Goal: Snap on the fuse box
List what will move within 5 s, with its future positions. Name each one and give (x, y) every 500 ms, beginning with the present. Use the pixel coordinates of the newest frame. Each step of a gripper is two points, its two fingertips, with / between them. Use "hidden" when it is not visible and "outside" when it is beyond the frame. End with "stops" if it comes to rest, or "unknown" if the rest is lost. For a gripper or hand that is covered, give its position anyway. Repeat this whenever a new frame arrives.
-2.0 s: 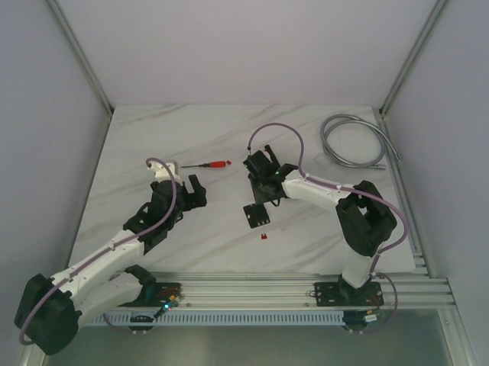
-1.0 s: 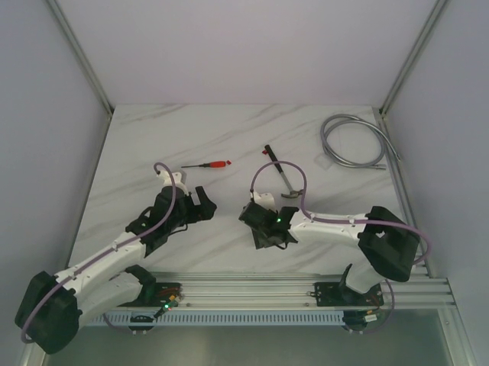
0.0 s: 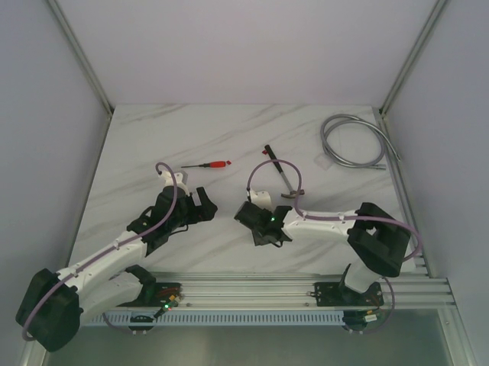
robot's left gripper: (194, 210)/(216, 207) (194, 210)/(216, 207) (194, 210)/(216, 207) (195, 211)/(217, 208) (209, 215)/(227, 213) (226, 215)/(234, 214) (231, 213)/(236, 212) (233, 212)/(236, 212) (234, 212)/(234, 212) (225, 199)/(225, 199) (222, 195)/(222, 195)
robot's right gripper: (260, 239)/(267, 237) (260, 238)/(268, 236) (259, 237)/(267, 236) (261, 237)/(266, 236) (248, 225)/(253, 224) (238, 219)/(242, 216) (234, 220)/(238, 216) (232, 217)/(236, 214) (232, 217)/(236, 213) (231, 208)/(243, 201) (229, 202)/(236, 199)

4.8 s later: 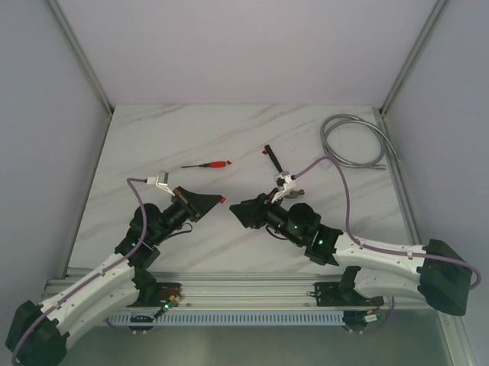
small red blade fuse: (222, 201) (228, 198) (227, 198) (230, 198) (240, 200) (253, 206) hidden hidden hidden hidden hidden
robot's left gripper: (221, 195)/(221, 195) (226, 195)/(226, 195) (224, 194)/(224, 194) (224, 194)/(224, 193) (206, 197)/(212, 193) (185, 197)/(206, 192) (175, 201)/(200, 197) (170, 202)/(195, 197) stops
robot's right gripper: (231, 206)/(241, 202) (224, 200)/(228, 199) (226, 197)/(227, 196) (227, 196)/(227, 196) (241, 197)/(242, 197) (253, 202)/(254, 202) (260, 215)/(261, 215) (258, 215)/(259, 214) stops

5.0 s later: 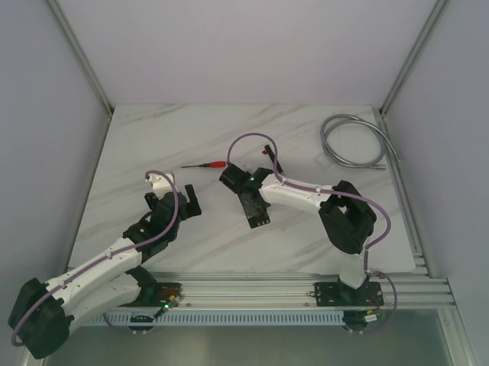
robot's right gripper: (256, 214)/(258, 214) (255, 214)/(256, 214) (258, 217)/(260, 216) (257, 216)/(260, 215) (259, 216)/(259, 216) (260, 218)/(260, 218) (264, 212)/(271, 211) (263, 215)/(273, 218) (261, 215)/(269, 217) (264, 215)/(268, 216) (269, 214)/(270, 214)

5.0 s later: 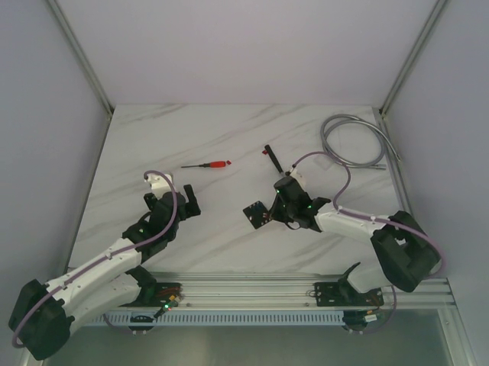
robot's left gripper: (169, 203)/(194, 197) (169, 203)/(194, 198) (169, 203)/(194, 197) (160, 207)/(185, 198) stops
robot's right gripper: (269, 214)/(270, 214) (272, 215)/(272, 215) (263, 212)/(263, 212) (262, 214)/(262, 214) (264, 212)/(264, 211) (263, 212)/(263, 212) (260, 213)/(261, 213) (258, 208)/(268, 205) (258, 212)/(266, 210) stops

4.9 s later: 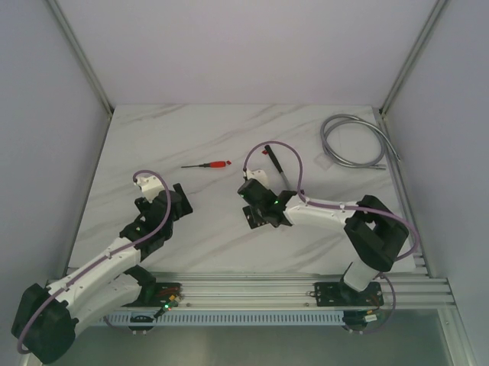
robot's left gripper: (159, 207)/(183, 198) (159, 207)/(183, 198) (159, 207)/(183, 198) (159, 207)/(183, 198) (159, 207)/(183, 198) (159, 207)/(183, 198) (159, 206)/(183, 197) (163, 207)/(187, 198) (204, 215)/(214, 212) (238, 218)/(244, 217) (249, 221)/(252, 220)

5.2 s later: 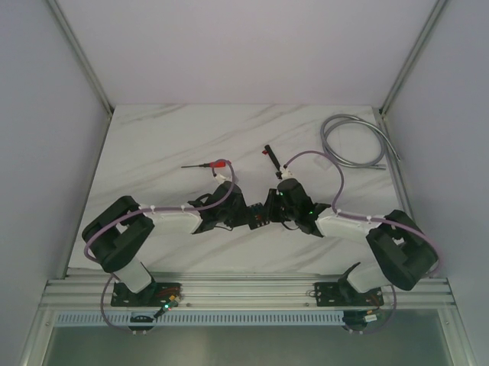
robot's left gripper: (250, 221)/(254, 220) (250, 219)/(255, 218) (250, 219)/(255, 217) (252, 219)/(256, 217) (254, 218)/(255, 217) (254, 217)/(255, 217) (253, 218)/(255, 218) (242, 216)/(249, 213) (215, 215)/(232, 208) (204, 215)/(225, 207) (203, 216)/(224, 207)

